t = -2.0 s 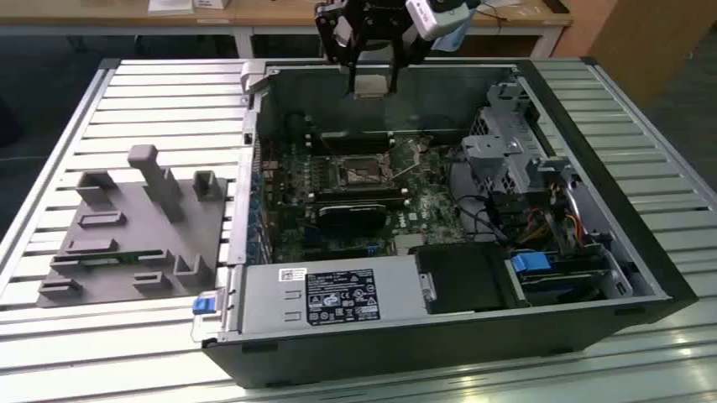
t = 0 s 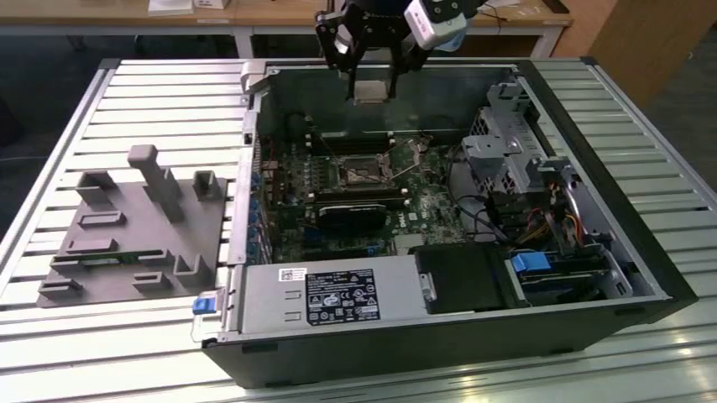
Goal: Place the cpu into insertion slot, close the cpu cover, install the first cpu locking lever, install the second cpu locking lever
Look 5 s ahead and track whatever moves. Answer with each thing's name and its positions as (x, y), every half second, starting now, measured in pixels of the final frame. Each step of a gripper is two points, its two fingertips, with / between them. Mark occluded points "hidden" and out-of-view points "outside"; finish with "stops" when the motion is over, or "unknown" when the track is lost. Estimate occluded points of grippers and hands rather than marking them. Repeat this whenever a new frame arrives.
silver CPU chip: (371, 92) (370, 97) (369, 102) (369, 107) (368, 114) (367, 120) (367, 122) (368, 125) stops
gripper: (385, 104)/(353, 104) (384, 109)/(353, 109) (384, 114)/(353, 114) (383, 119)/(352, 119) (382, 125)/(352, 126) (381, 129)/(352, 129) (382, 132)/(352, 131) (383, 135)/(353, 132) (383, 138)/(354, 133) stops

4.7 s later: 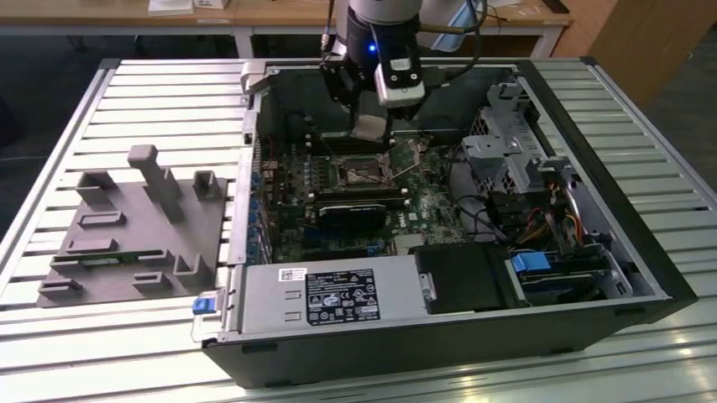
gripper: (385, 140)/(356, 133) (385, 142)/(358, 132) (386, 143)/(359, 132) (386, 145)/(361, 132) (386, 146)/(363, 133) (386, 148)/(364, 133) (386, 150)/(366, 133) (386, 152)/(368, 134) (386, 154)/(370, 135) stops

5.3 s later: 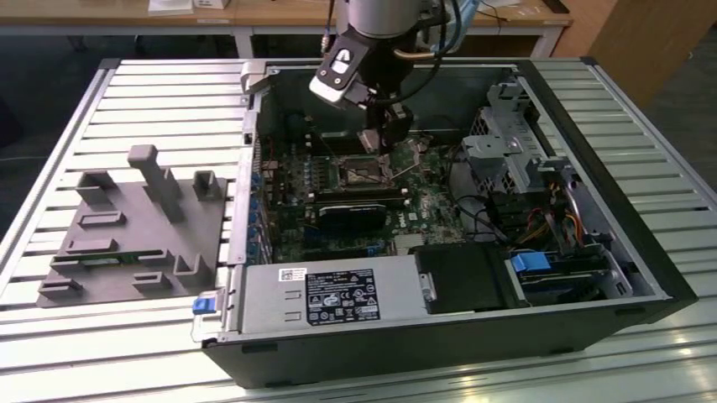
silver CPU chip: (375, 140) (377, 141) (377, 144) (377, 146) (376, 148) (376, 151) (374, 153) stops
gripper: (384, 159)/(374, 138) (383, 161)/(375, 140) (382, 164)/(376, 142) (381, 167)/(376, 145) (379, 169)/(375, 148) (379, 171)/(374, 149) (379, 172)/(373, 151) (377, 174)/(372, 153) stops

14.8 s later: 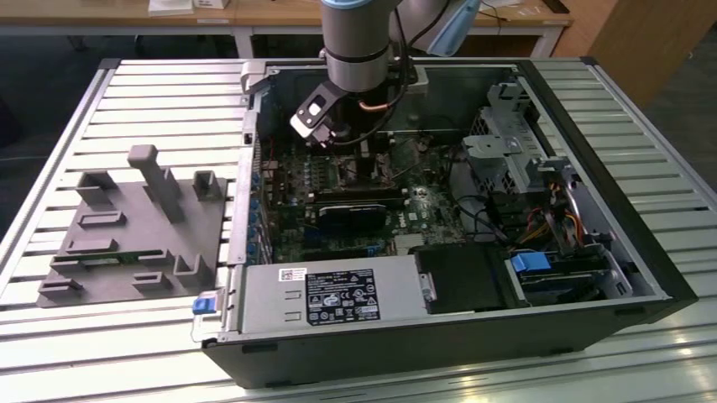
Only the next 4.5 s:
gripper: (364, 183)/(362, 161) (364, 179)/(362, 167) (363, 174)/(363, 171) (363, 173)/(363, 173) (363, 172)/(363, 172) (363, 169)/(363, 168) (364, 163)/(364, 163) (364, 158)/(364, 158) stops

